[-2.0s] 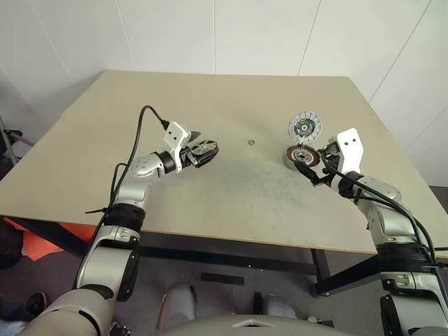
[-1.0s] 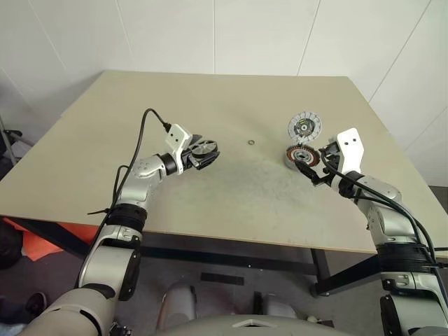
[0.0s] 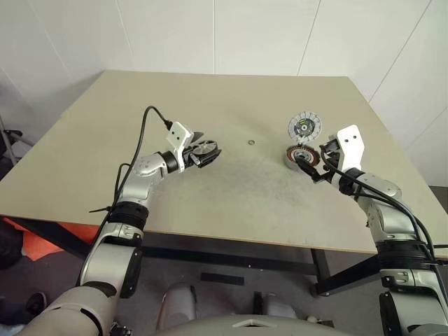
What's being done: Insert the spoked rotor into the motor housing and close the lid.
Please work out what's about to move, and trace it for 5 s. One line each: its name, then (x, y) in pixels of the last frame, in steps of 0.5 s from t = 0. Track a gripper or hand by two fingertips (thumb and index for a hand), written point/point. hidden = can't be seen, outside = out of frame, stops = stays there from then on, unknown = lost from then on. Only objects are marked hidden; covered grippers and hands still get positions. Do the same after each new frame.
round silver motor lid: (305, 127) (305, 127) (305, 127) (305, 127) (305, 127) (305, 127) (305, 127) (305, 127) (305, 127) (301, 127) (296, 126)
left gripper: (204, 133)/(222, 150) (203, 133)/(221, 150) (203, 133)/(221, 150) (204, 133)/(222, 149) (214, 141)/(232, 159) (219, 144)/(236, 164) (220, 145)/(237, 165) (221, 145)/(237, 165) (218, 144)/(235, 165) stops
right gripper: (295, 157)/(314, 145) (294, 158)/(313, 145) (293, 158)/(312, 146) (292, 159)/(311, 147) (293, 165)/(307, 150) (296, 158)/(311, 146) (287, 163)/(300, 150) (288, 168)/(299, 154) (291, 178)/(299, 157) (292, 174)/(299, 157) (293, 170)/(300, 157)

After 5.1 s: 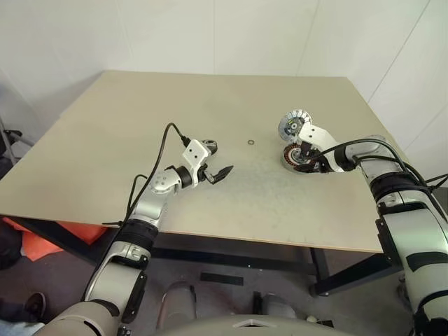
motor housing with copper windings: (299, 158) (279, 158) (259, 159) (248, 166) (242, 168) (238, 170) (236, 171) (235, 172) (232, 173) stops
round silver motor lid: (295, 126) (275, 127) (256, 127) (245, 134) (240, 135) (236, 136) (232, 138) (229, 139) (224, 140) (221, 141) (220, 141)
right gripper: (293, 169)/(300, 157) (275, 169)/(281, 157) (255, 171)/(261, 159) (242, 178)/(249, 166) (236, 179)/(243, 167) (230, 180)/(238, 168) (245, 156)/(257, 142) (260, 132)/(276, 115) (256, 132)/(272, 112) (249, 143)/(264, 123) (247, 148)/(261, 128)

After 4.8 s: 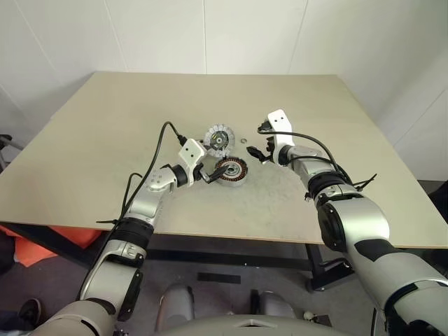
small metal ring: (244, 141) (244, 141) (244, 141) (244, 141) (244, 141) (244, 141) (244, 141) (244, 141) (245, 143) (255, 154) (257, 156)
right gripper: (246, 148)/(261, 127) (247, 148)/(262, 128) (247, 148)/(262, 128) (247, 148)/(262, 128) (251, 147)/(266, 127) (254, 147)/(270, 127) (257, 149)/(272, 129) (257, 149)/(272, 129) (268, 145)/(286, 129) (269, 151)/(290, 145) (254, 155)/(275, 150)
human hand: outside outside outside (447, 143)/(438, 140) (403, 133)/(394, 136) (410, 141)/(398, 146) outside (328, 134)/(316, 133) (255, 133)/(245, 135) (282, 131)/(272, 132) outside

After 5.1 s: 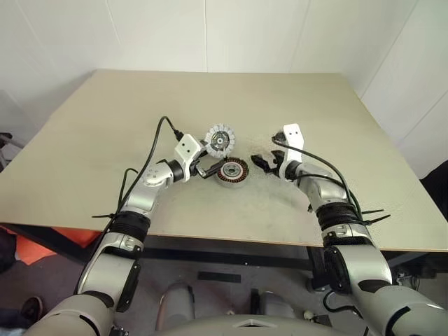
small metal ring: (257, 156) (257, 156) (258, 155) (245, 158) (228, 161) (227, 169) stops
left gripper: (209, 142)/(226, 160) (206, 143)/(223, 161) (206, 143)/(223, 161) (197, 147)/(214, 166) (186, 153)/(202, 171) stops
right gripper: (251, 156)/(271, 150) (247, 160)/(264, 149) (256, 157)/(260, 153) (243, 159)/(246, 155) (226, 162)/(230, 158) (224, 171)/(228, 166) (227, 171)/(231, 167) (226, 171)/(232, 166) (225, 170)/(232, 165) (227, 169)/(231, 165) (231, 165)/(234, 161)

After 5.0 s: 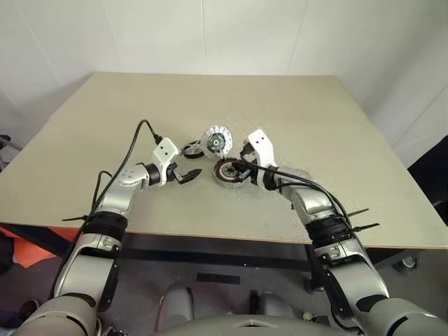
motor housing with copper windings: (230, 173) (230, 173) (230, 173) (230, 173) (230, 173) (234, 173) (239, 174) (242, 174) (240, 174) (235, 173) (236, 173)
round silver motor lid: (217, 142) (217, 142) (217, 142) (217, 142) (217, 142) (220, 142) (227, 143) (229, 143) (227, 143) (222, 143) (222, 141)
spoked rotor: (195, 149) (195, 149) (195, 149) (195, 149) (195, 149) (198, 149) (204, 148) (207, 148) (200, 147) (179, 133) (197, 97)
small metal ring: (230, 170) (230, 170) (230, 170) (230, 170) (230, 170) (233, 170) (239, 171) (242, 171) (240, 171) (235, 171) (236, 170)
left gripper: (186, 151)/(202, 169) (186, 151)/(202, 169) (187, 151)/(203, 169) (178, 153)/(195, 164) (168, 155)/(187, 158) (173, 162)/(190, 151) (188, 159)/(199, 143) (199, 155)/(205, 143) (199, 151)/(200, 147) (175, 139)/(176, 134) (192, 107)/(192, 101)
right gripper: (231, 165)/(234, 161) (225, 167)/(228, 164) (231, 148)/(233, 146) (234, 143)/(236, 141) (236, 138)/(238, 135) (238, 138)/(240, 136) (240, 139)/(242, 137) (243, 140)/(245, 137) (249, 137)/(251, 135) (270, 141)/(272, 139) (284, 160)/(286, 158)

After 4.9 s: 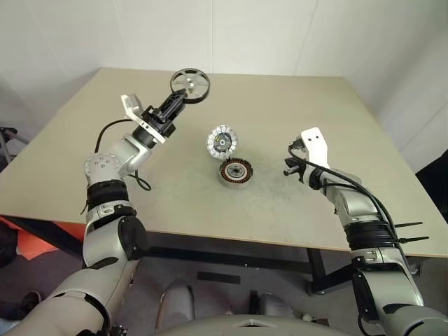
spoked rotor: (190, 86) (229, 140) (236, 157) (238, 168) stops
left gripper: (185, 97)/(185, 90) (223, 147)/(223, 142) (230, 162)/(230, 157) (233, 171)/(233, 167) (232, 174)/(235, 164) (218, 172)/(221, 165) (211, 167)/(213, 165) (207, 167)/(209, 164) (203, 166)/(205, 163) stops
right gripper: (284, 160)/(286, 158) (283, 159)/(285, 157) (282, 159)/(285, 157) (282, 159)/(284, 157) (281, 158)/(283, 155) (281, 155)/(283, 153) (252, 146)/(254, 144) (245, 150)/(247, 147) (238, 153)/(240, 151) (233, 162)/(235, 160) (245, 162)/(246, 159)

